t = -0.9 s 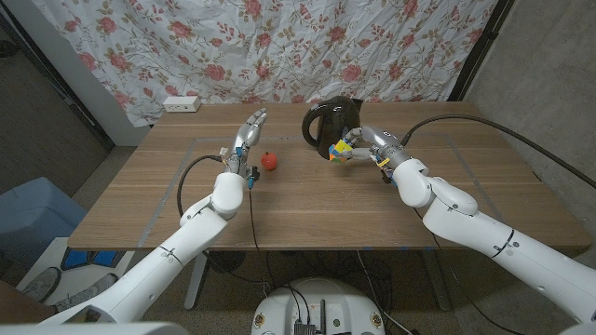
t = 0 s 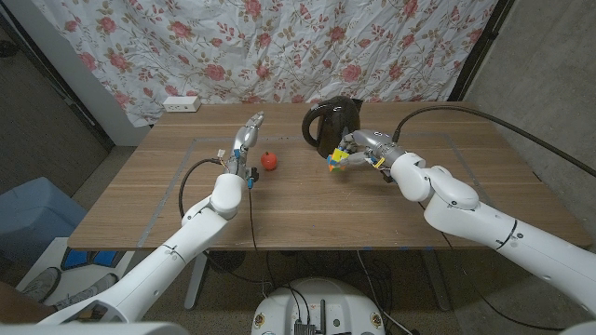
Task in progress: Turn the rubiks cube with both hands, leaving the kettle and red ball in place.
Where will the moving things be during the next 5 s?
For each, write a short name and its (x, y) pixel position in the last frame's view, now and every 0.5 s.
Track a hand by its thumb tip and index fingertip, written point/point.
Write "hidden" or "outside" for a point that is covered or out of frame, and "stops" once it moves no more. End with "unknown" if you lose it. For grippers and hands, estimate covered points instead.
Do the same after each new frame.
rubiks cube: (337, 160) (336, 166) (335, 171) (333, 175) (331, 179) stops
left robot hand: (255, 127)/(263, 113) (253, 130)/(260, 116) (251, 131)/(257, 118) (249, 133)/(254, 120) (247, 134)/(252, 121) (246, 134)/(251, 121) (246, 135)/(251, 122) (245, 133)/(251, 120) stops
right robot hand: (339, 163)/(341, 148) (338, 169)/(337, 154) (336, 174)/(334, 159) (334, 179)/(332, 163) (332, 183)/(329, 167) (330, 185)/(326, 167) (329, 186)/(324, 167) (327, 188)/(322, 167) (324, 189)/(320, 167) (326, 181)/(325, 161) (327, 173)/(330, 156)

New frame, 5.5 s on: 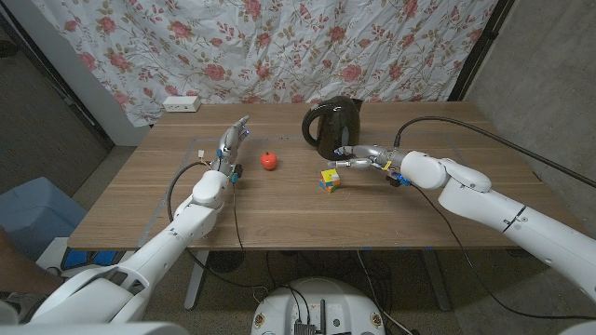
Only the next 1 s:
right robot hand: (329, 165)/(335, 151) (336, 152)/(342, 144) (345, 143)/(349, 137)

